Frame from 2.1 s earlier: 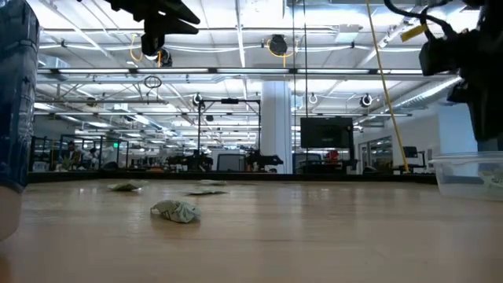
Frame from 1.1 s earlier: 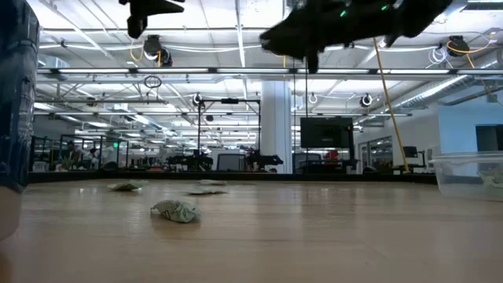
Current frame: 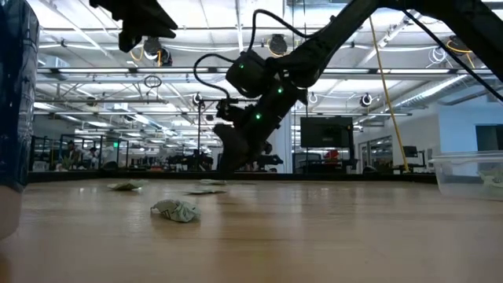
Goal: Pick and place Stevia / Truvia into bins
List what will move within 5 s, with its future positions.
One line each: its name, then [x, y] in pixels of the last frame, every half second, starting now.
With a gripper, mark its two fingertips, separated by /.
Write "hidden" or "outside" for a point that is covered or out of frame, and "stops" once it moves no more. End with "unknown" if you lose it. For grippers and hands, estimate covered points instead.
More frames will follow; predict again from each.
green sweetener packet: [212, 182] [211, 182] [205, 181] [263, 136] [420, 93] hidden hidden hidden hidden hidden hidden
robot's left gripper: [175, 37]/[177, 30] [174, 38]/[176, 31] [168, 46]/[170, 40] stops
robot's right gripper: [219, 174]/[224, 174] [219, 188]/[225, 187] [225, 203]/[225, 203] [250, 141]/[250, 141] [429, 81]/[429, 82] outside outside outside outside outside outside

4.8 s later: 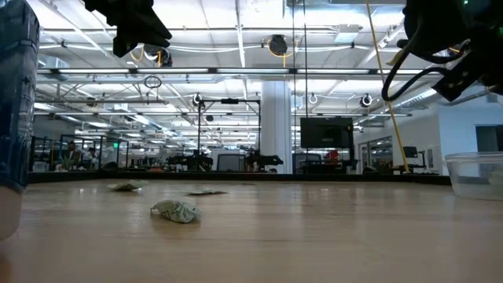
robot's left gripper: [169, 46]/[171, 39] [169, 46]/[171, 39] [169, 45]/[171, 38] [169, 45]/[171, 39] [169, 45]/[171, 39] [174, 41]/[175, 34] [184, 22]/[186, 14] [196, 27]/[198, 20] [212, 33]/[214, 25] outside outside
robot's right gripper: outside outside outside outside outside [368, 82]/[377, 95] [275, 7]/[277, 24] [251, 31]/[254, 42] [238, 104]/[238, 115] [214, 162]/[214, 168] [200, 209]/[202, 208]

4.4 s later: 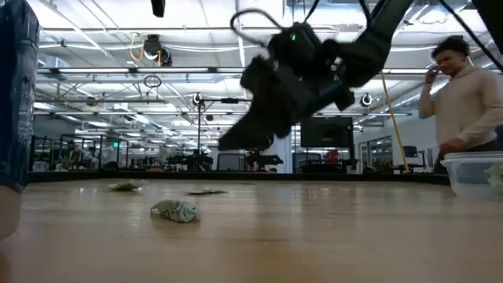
green sweetener packet: [206, 193] [201, 192] [196, 191] [192, 190] [192, 190] [218, 177] [282, 143] [432, 125] [484, 172] [489, 185] [489, 185]
robot's right gripper: [219, 142]/[218, 149] [194, 202]/[197, 202] [195, 203]/[199, 202] [187, 191]/[193, 194] [208, 219]/[212, 214] [211, 221]/[214, 218] [243, 162]/[243, 162] [431, 92]/[430, 94] [485, 145]/[482, 146] [350, 75]/[346, 80] [295, 49]/[295, 55]

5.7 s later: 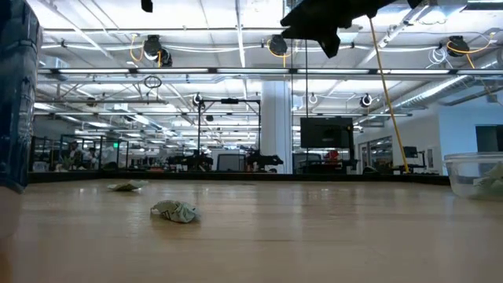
green sweetener packet: [127, 186] [127, 186] [127, 186] [127, 186] [127, 186] [127, 186] [154, 103] [182, 20] hidden hidden hidden
robot's left gripper: outside outside [187, 37]/[186, 31] [153, 122]/[155, 119] [131, 173]/[131, 173] [137, 177]/[137, 179] [134, 172]/[134, 172] [183, 20]/[183, 20] outside outside outside
robot's right gripper: [281, 30]/[282, 39] [245, 26]/[249, 45] [241, 19]/[245, 38] [248, 0]/[250, 21] [250, 1]/[252, 23] [254, 14]/[256, 35] [256, 19]/[256, 38] outside/[246, 21] outside outside outside

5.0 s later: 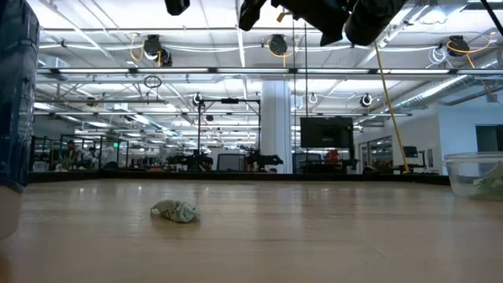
green sweetener packet: hidden hidden hidden [438, 122] [491, 177] [490, 178] stops
crumpled green sweetener packet: [176, 211] [176, 211] [176, 211] [176, 211] [176, 211] [176, 211] [176, 211] [175, 206] [192, 184] [283, 172] [414, 175]
robot's right gripper: outside outside [278, 50]/[277, 51] [456, 141]/[456, 141] [447, 137]/[444, 146] [283, 46]/[277, 59] [205, 124]/[183, 140] [189, 232]/[170, 218] [186, 222]/[182, 220] [279, 122]/[279, 122] [468, 82]/[467, 83]

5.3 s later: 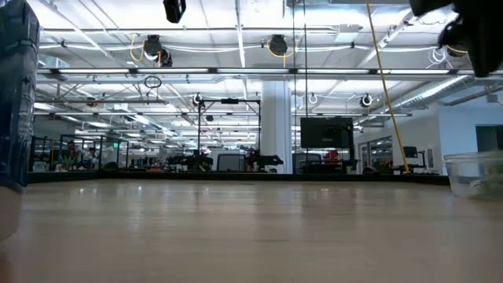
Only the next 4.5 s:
robot's left gripper: outside outside [146, 38]/[147, 35] [143, 89]/[144, 86] [141, 106]/[142, 103] stops
robot's right gripper: [482, 77]/[476, 81] [443, 79]/[438, 82] [400, 1]/[392, 10] [422, 23]/[412, 32] [396, 68]/[392, 73] stops

